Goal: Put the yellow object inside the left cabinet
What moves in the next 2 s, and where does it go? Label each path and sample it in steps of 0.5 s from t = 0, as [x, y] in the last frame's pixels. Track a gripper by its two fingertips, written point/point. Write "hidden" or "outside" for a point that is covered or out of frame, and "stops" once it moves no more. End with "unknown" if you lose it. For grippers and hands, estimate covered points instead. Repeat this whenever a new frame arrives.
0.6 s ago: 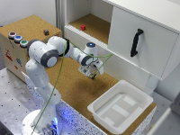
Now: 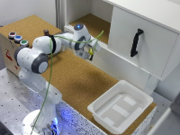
small yellow block: [91, 51] [93, 45] [94, 38] [96, 34] [97, 34]
gripper: [93, 50]/[90, 49] [93, 34]/[90, 34] [98, 31]/[95, 30] [98, 30]/[94, 29] [98, 30]/[90, 27]

